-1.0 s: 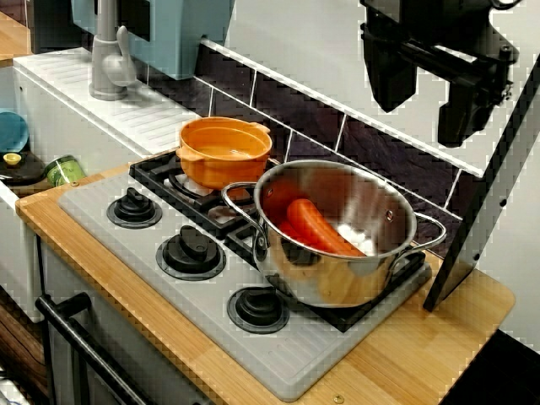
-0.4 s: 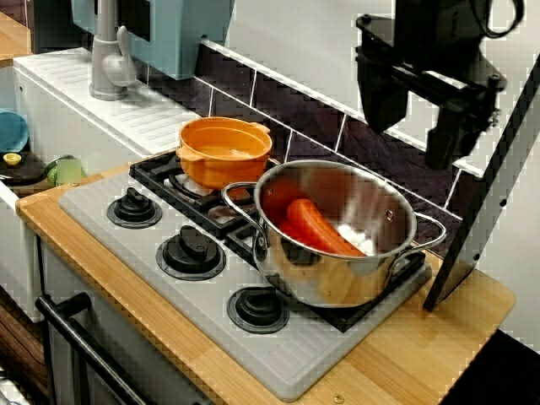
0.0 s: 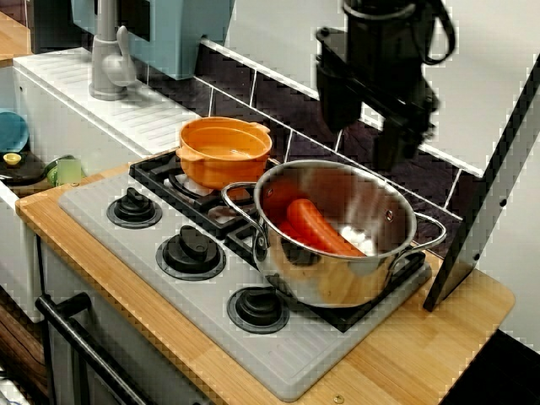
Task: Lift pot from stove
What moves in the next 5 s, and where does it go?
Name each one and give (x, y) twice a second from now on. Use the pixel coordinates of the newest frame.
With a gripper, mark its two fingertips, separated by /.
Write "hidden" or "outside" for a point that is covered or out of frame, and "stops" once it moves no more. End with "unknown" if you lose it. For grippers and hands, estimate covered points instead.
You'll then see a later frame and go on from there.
black robot gripper: (338, 127)/(386, 167) (310, 109)/(348, 146) (281, 92)/(310, 124) (250, 75)/(277, 104) (216, 58)/(246, 86) (190, 51)/(222, 76) (188, 59)/(220, 84) (187, 66)/(219, 90) (185, 73)/(217, 98) (191, 100)/(220, 127) (192, 114)/(222, 142)

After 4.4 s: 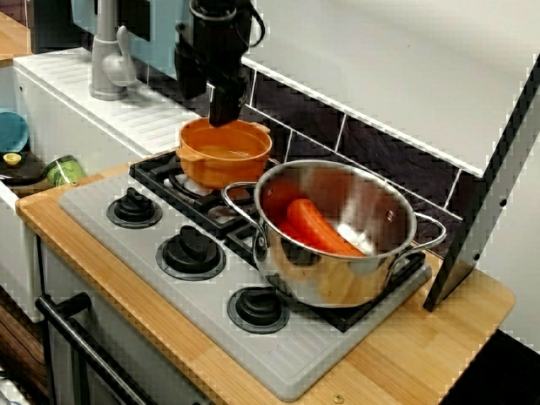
orange pot: (224, 153) (224, 153) (224, 153) (232, 157) (239, 162) (239, 163) (239, 163) (240, 159) (247, 141) (254, 123) (260, 105)
black robot gripper: (191, 97)/(219, 124) (192, 111)/(221, 139) (194, 125)/(224, 154) (201, 139)/(219, 156) (207, 146)/(214, 152) (207, 146)/(213, 151) (207, 142)/(213, 147) (209, 133)/(215, 138) (214, 115)/(220, 121) (220, 98)/(226, 103) (225, 81)/(231, 86)

